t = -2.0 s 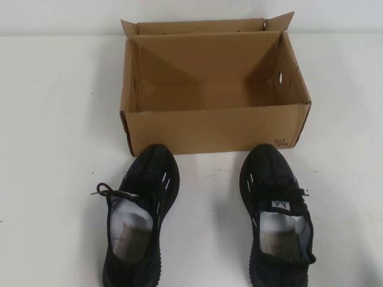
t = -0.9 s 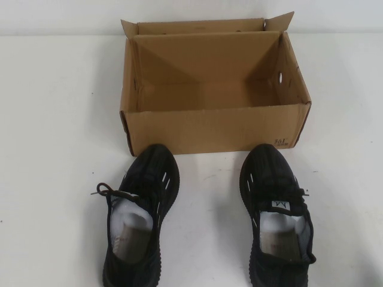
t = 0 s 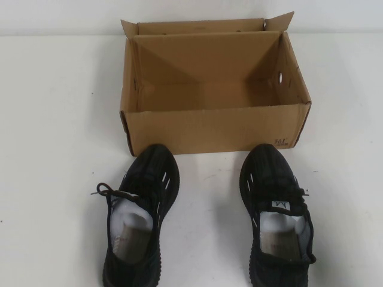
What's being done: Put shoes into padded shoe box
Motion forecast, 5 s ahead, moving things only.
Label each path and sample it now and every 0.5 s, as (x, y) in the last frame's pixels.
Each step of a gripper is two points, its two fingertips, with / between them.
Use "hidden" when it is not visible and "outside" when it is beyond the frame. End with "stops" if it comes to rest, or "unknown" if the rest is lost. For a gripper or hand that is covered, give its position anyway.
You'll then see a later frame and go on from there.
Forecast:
black knit sneaker: (278, 218) (278, 218) (278, 218) (278, 218) (277, 217) (279, 215) (258, 120) (232, 53) (214, 48) (207, 52) (210, 59)
robot's right gripper: outside outside (282, 202)/(288, 192) (276, 207)/(284, 180) (273, 186)/(277, 174) (285, 160)/(285, 160) (287, 40)/(287, 40) outside outside outside outside

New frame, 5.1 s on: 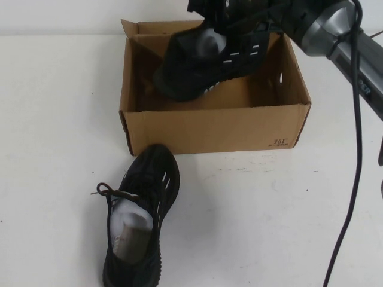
black knit sneaker: (210, 60) (221, 43) (220, 56) (212, 68) (210, 64) (214, 58) (215, 66) (214, 74) (215, 74) (216, 79) (217, 84)
robot's right gripper: outside outside outside outside outside outside (209, 1)/(209, 1) (210, 4)/(210, 4) (207, 7)/(207, 7) (209, 11)/(221, 15) outside

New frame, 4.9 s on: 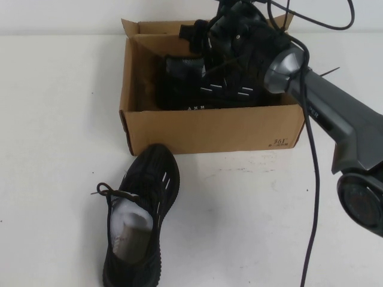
robot's right gripper: outside/(228, 4) outside outside (285, 10)/(286, 10) (332, 75)/(332, 75) (348, 84)/(349, 84) outside outside outside outside outside

